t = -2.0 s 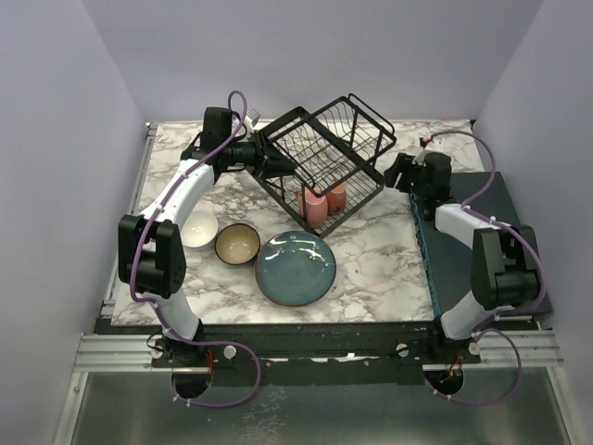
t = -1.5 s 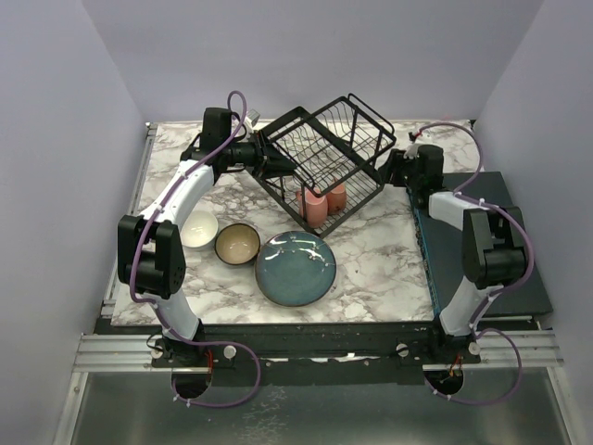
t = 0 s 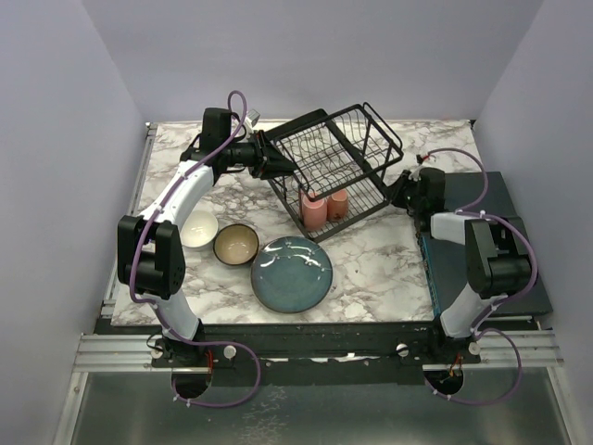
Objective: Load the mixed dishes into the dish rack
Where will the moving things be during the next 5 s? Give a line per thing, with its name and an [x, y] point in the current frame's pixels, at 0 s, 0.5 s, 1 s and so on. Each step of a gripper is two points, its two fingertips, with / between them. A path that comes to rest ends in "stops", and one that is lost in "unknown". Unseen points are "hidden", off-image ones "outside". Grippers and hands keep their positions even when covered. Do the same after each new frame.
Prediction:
black wire dish rack: [333, 169] [333, 170] [328, 170] [318, 171] [311, 172] [308, 173] stops
large pink mug: [313, 210] [309, 210] [298, 207] [286, 207] [280, 208] stops
small salmon mug: [337, 203] [333, 205] [324, 203] [312, 204] [306, 206] stops
robot's left gripper: [291, 170]/[293, 166] [291, 166]/[294, 163] [282, 157]/[284, 154] [268, 157]/[271, 154] [262, 162]/[266, 159] [261, 170]/[266, 166] [257, 173]/[265, 168] [241, 171]/[250, 164] [237, 181]/[247, 173] [236, 195]/[247, 186] [235, 219]/[247, 210]
robot's right gripper: [385, 191]/[387, 192] [385, 199]/[388, 200] [374, 203]/[377, 204] [361, 206]/[364, 208] [359, 209]/[361, 210] [358, 203]/[360, 204] [358, 202]/[360, 203] [358, 202]/[360, 203] [358, 202]/[360, 203] [359, 206]/[371, 210] [360, 209]/[378, 211]

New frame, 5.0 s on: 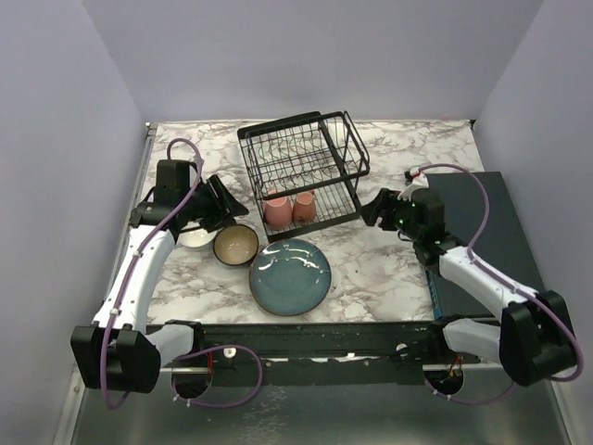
dark blue plate: [290, 276] [290, 276] [290, 276] [290, 276] [291, 276] [303, 276] [325, 274] stops
robot's left gripper: [235, 218]/[247, 210] [237, 246]/[248, 236] [238, 274]/[251, 259] [243, 295]/[264, 278] [249, 292]/[270, 275] [261, 290]/[282, 278] [286, 286]/[308, 278] [283, 283]/[305, 275] [284, 279]/[300, 273] [284, 283]/[291, 280] [287, 282]/[287, 281]
robot's right gripper: [360, 209]/[378, 211] [360, 223]/[378, 221] [350, 245]/[366, 245] [349, 250]/[364, 249] [349, 254]/[364, 254] [350, 255]/[365, 254] [353, 259]/[369, 260] [355, 260]/[372, 263] [356, 260]/[373, 263] [357, 261]/[373, 265] [356, 265]/[372, 269]

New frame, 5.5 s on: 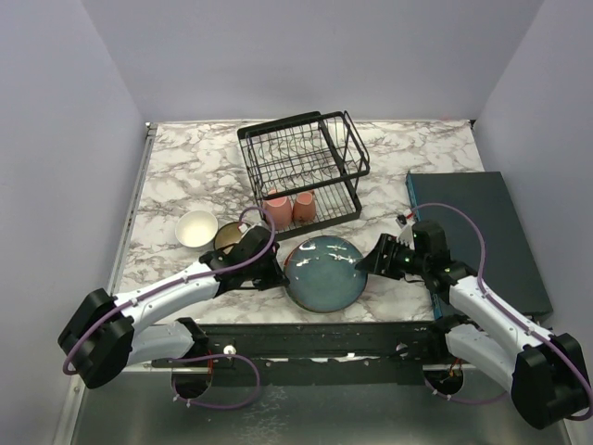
dark blue plate: [326, 273] [328, 271] [330, 270] [331, 268] [333, 267] [338, 260] [346, 245] [356, 220] [364, 189] [366, 153] [365, 126]
robot's left gripper: [287, 282]/[287, 282] [291, 281]/[291, 281] [292, 281]/[292, 281] [294, 282]/[294, 282] [291, 283]/[299, 279] [274, 271]/[295, 266] [265, 259]/[288, 256] [260, 250]/[285, 250] [258, 246]/[284, 250] [255, 245]/[281, 249] [253, 245]/[280, 249]
robot's right gripper: [357, 266]/[368, 269] [356, 267]/[365, 269] [353, 264]/[361, 267] [354, 264]/[355, 264] [356, 264]/[357, 264] [361, 255]/[362, 255] [369, 240]/[371, 240] [383, 210]/[384, 210] [391, 186]/[392, 186] [393, 150]/[394, 149] [389, 122]/[391, 122]

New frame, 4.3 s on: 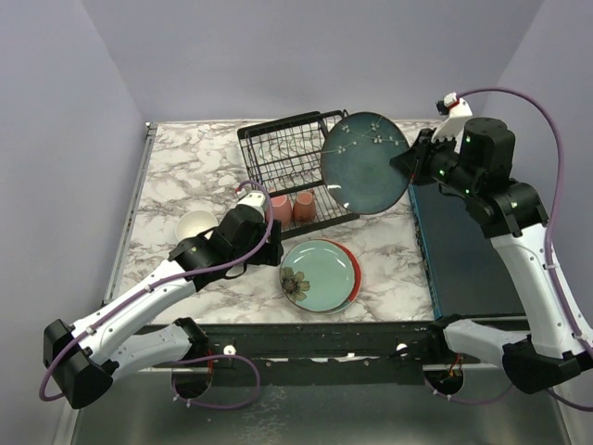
dark blue plate: [366, 163] [365, 137] [358, 115] [344, 99] [344, 87] [341, 95] [343, 98] [342, 101] [346, 101] [346, 106] [348, 111]
robot's right gripper: [393, 160]/[395, 159] [387, 136]/[389, 136] [388, 112]/[390, 111] [364, 93]/[366, 93] [364, 89]/[366, 88] [362, 93]/[364, 93] [364, 97]/[366, 97] [362, 101]/[364, 100] [368, 99]/[370, 99] [366, 105]/[368, 104] [368, 112]/[370, 112]

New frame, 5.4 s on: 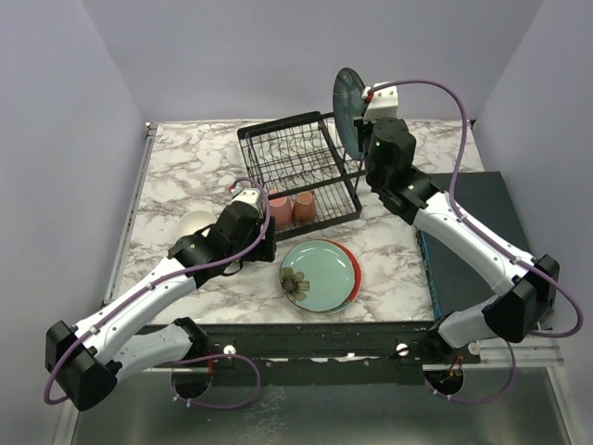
robot's left gripper: [248, 243]/[275, 246] [247, 243]/[274, 246] [247, 243]/[274, 246] [247, 243]/[274, 246] [247, 243]/[274, 246] [245, 243]/[277, 246] [246, 247]/[279, 246] [254, 265]/[285, 260] [264, 281]/[282, 276] [274, 282]/[281, 279] [281, 279]/[284, 278]
robot's right gripper: [371, 117]/[373, 117] [369, 119]/[372, 118] [360, 122]/[367, 122] [350, 123]/[368, 121] [350, 120]/[375, 118] [363, 138]/[393, 135] [362, 190]/[392, 189] [361, 238]/[387, 240] [360, 247]/[382, 250] [361, 252]/[382, 256] [362, 255]/[382, 259]

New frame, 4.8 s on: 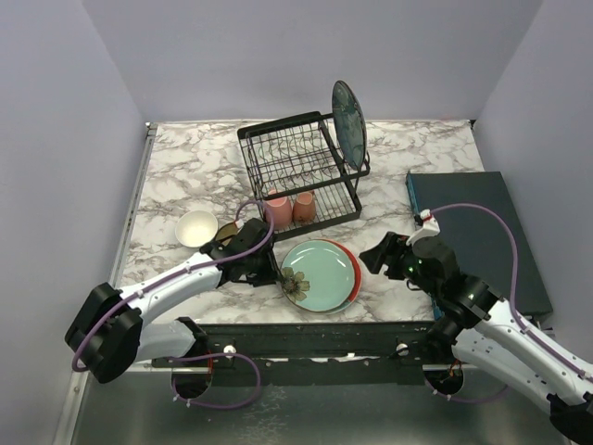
robot's left gripper: [276, 280]/[283, 278] [283, 278]/[284, 277] [285, 273]/[286, 273] [286, 274]/[288, 273] [291, 271]/[292, 271] [294, 265]/[295, 264] stops
robot's right gripper: [362, 254]/[382, 257] [362, 256]/[382, 259] [362, 256]/[382, 259] [361, 258]/[382, 262] [353, 272]/[372, 276] [348, 279]/[366, 284] [344, 288]/[359, 295] [339, 303]/[350, 312] [335, 296]/[344, 307] stops

